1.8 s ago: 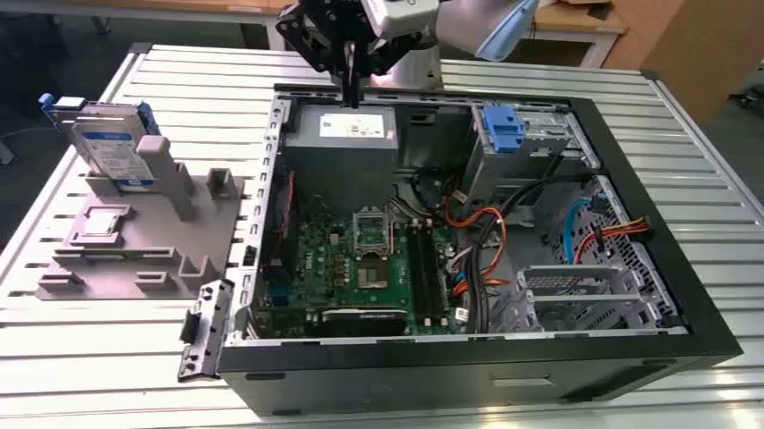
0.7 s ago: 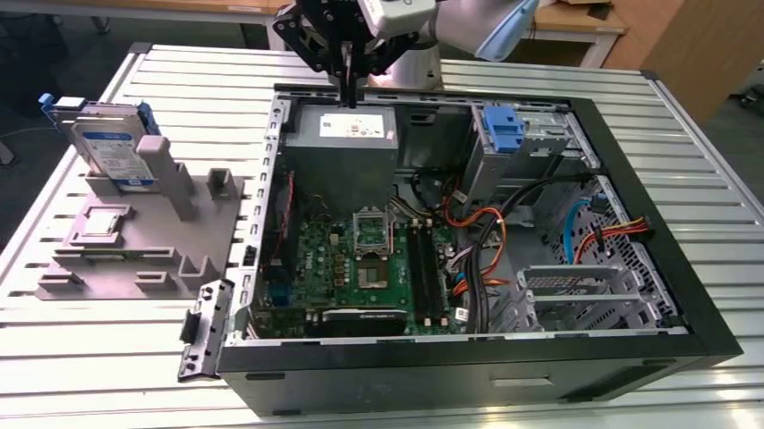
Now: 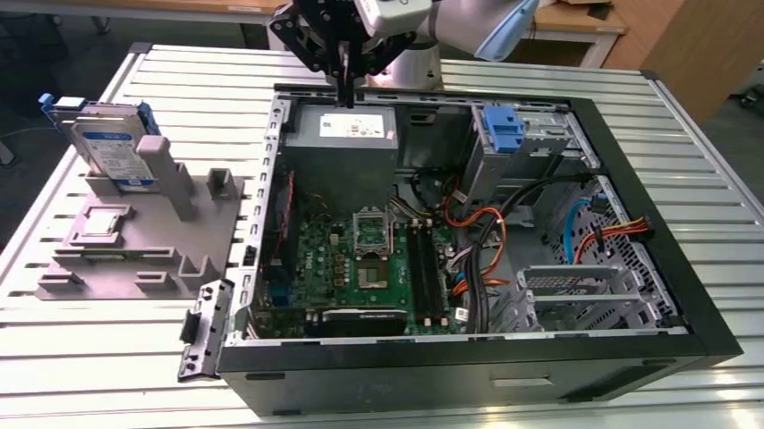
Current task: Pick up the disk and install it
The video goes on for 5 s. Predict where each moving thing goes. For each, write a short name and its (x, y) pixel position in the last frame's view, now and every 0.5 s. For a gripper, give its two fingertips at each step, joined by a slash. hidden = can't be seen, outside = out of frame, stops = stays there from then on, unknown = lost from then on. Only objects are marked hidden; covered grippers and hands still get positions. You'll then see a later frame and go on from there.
gripper: (351, 104)/(346, 104) (348, 104)/(344, 104) (344, 104)/(340, 103) (342, 104)/(337, 103) (340, 104)/(336, 103) (338, 104)/(334, 103) (336, 104)/(332, 103) (334, 104)/(330, 103) stops

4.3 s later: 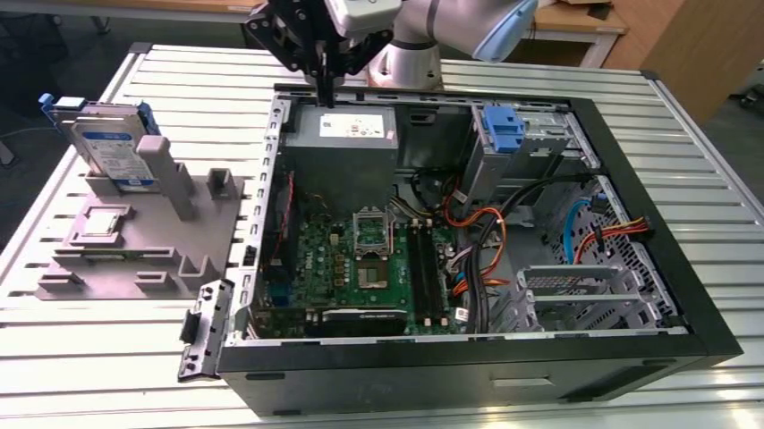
gripper: (332, 104)/(328, 103) (330, 104)/(326, 103) (329, 104)/(325, 103) (328, 104)/(323, 103) (326, 104)/(322, 103) (325, 104)/(320, 103) (324, 104)/(319, 103) (323, 104)/(319, 103) (322, 104)/(318, 103) (318, 102)/(314, 102) (309, 101)/(305, 100)

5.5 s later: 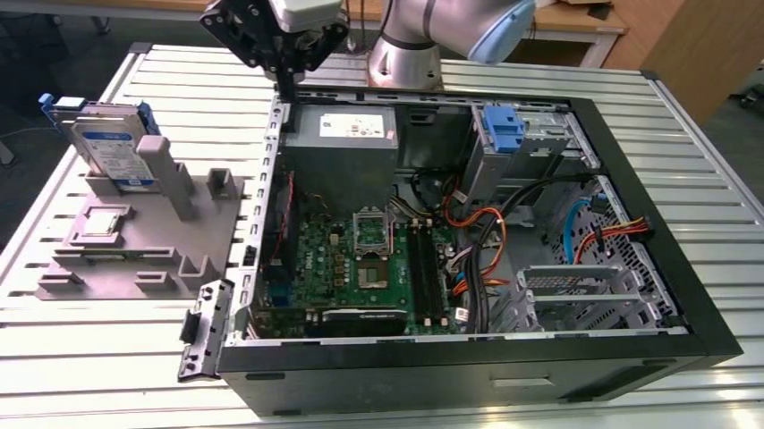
gripper: (295, 100)/(291, 100) (286, 100)/(281, 100) (282, 100)/(277, 100) (281, 100)/(276, 100) (280, 100)/(275, 100) (279, 100)/(274, 100) (277, 100)/(273, 100) (275, 100)/(270, 100) (270, 100)/(266, 99) stops

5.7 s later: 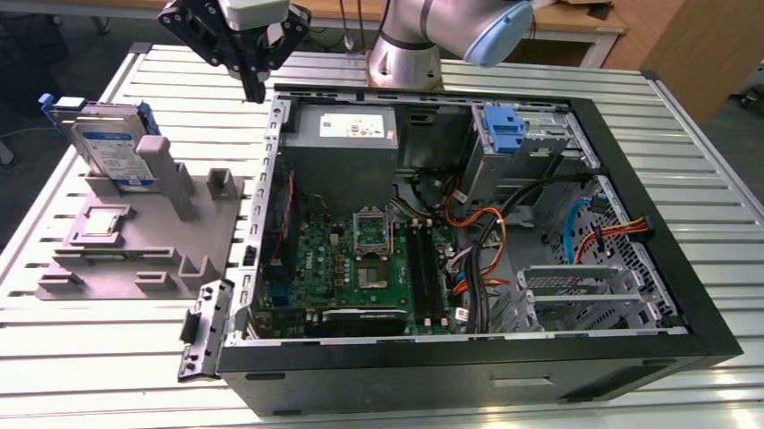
gripper: (262, 99)/(257, 99) (257, 99)/(253, 99) (254, 99)/(250, 99) (254, 98)/(250, 97) (249, 97)/(244, 97) (241, 97)/(236, 96) (233, 96)/(228, 96) (226, 96)/(222, 96) (219, 94)/(214, 93) (209, 92)/(204, 91) (207, 92)/(202, 91)

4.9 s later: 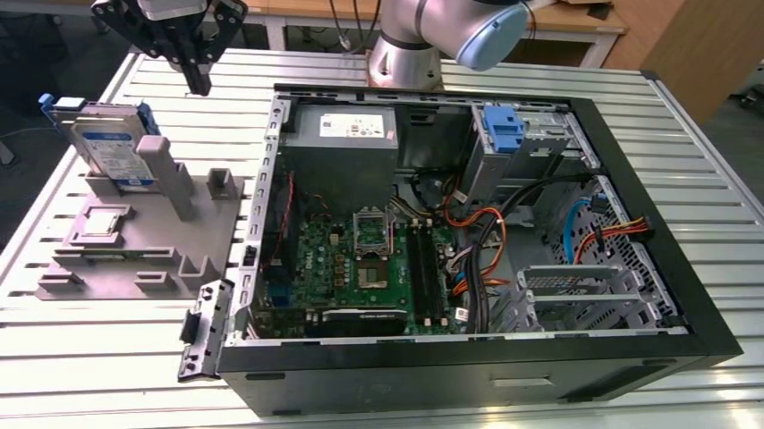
gripper: (207, 92)/(202, 91) (207, 92)/(202, 91) (205, 91)/(204, 91) (205, 91)/(204, 91) (198, 91)/(198, 91) (188, 89)/(187, 89) (178, 86)/(178, 86) (165, 83)/(165, 83) (151, 80)/(151, 80) (137, 78)/(137, 78) (129, 78)/(129, 78)

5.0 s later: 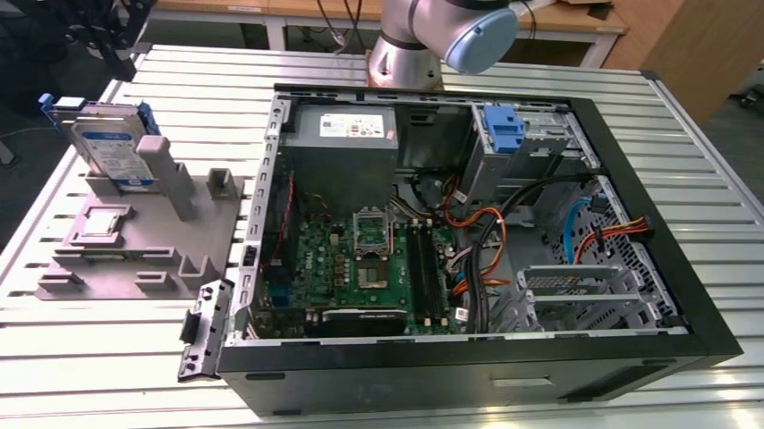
gripper: (129, 78)/(129, 78) (128, 78)/(128, 78) (128, 78)/(127, 78) (124, 78)/(124, 77) (112, 77)/(112, 77) (98, 75)/(98, 75) (89, 74)/(89, 74) (80, 74)/(80, 74) (72, 75)/(71, 75) (58, 75)/(58, 75) (53, 75)/(53, 75)

